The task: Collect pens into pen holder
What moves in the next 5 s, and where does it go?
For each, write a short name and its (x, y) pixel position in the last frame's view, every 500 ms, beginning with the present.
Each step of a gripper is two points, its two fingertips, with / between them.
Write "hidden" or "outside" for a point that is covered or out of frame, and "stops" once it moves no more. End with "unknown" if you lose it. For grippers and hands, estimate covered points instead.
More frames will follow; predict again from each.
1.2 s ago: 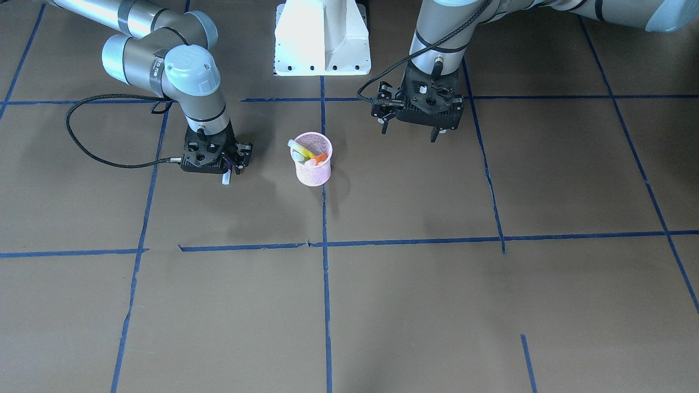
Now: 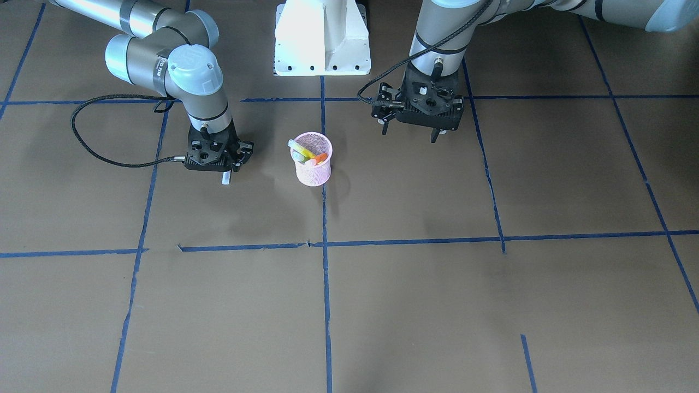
purple highlighter pen: (228, 168) (230, 167) (231, 161) (230, 144) (230, 142) (230, 139) (230, 138) (234, 139) (247, 139) (264, 139) (283, 139)
robot's left gripper: (430, 141)/(386, 134) (430, 141)/(386, 133) (430, 140)/(385, 133) (430, 139)/(385, 132) (429, 138)/(385, 131) (429, 136)/(385, 129) (431, 133)/(386, 125) (435, 128)/(390, 120) (438, 129)/(394, 121) (451, 133)/(408, 127) (470, 135)/(427, 127)
robot's right gripper: (237, 172)/(224, 172) (236, 171)/(228, 171) (239, 166)/(232, 165) (236, 146)/(228, 147) (235, 140)/(227, 140) (236, 139)/(228, 139) (236, 139)/(228, 139) (240, 140)/(231, 140) (254, 141)/(245, 142) (268, 143)/(258, 144) (287, 142)/(278, 142)

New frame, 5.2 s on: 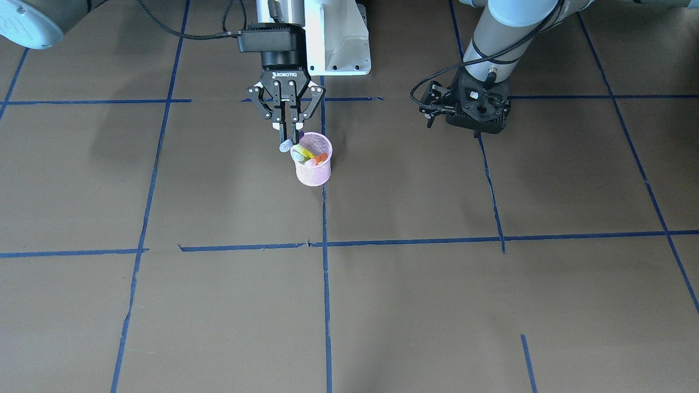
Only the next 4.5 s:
purple highlighter pen: (289, 139) (299, 142) (308, 146) (309, 157) (309, 164) stops
robot's left gripper: (473, 135)/(430, 126) (474, 135)/(431, 125) (474, 134)/(431, 124) (473, 133)/(431, 124) (473, 132)/(430, 123) (479, 133)/(436, 125) (518, 139)/(474, 130) (646, 153)/(598, 140) outside outside
robot's right gripper: (296, 144)/(287, 144) (305, 151)/(297, 151) (312, 151)/(304, 150) (326, 145)/(299, 144) (328, 137)/(284, 135) (298, 138)/(253, 136) (231, 143)/(182, 148) (100, 157)/(44, 170) outside outside

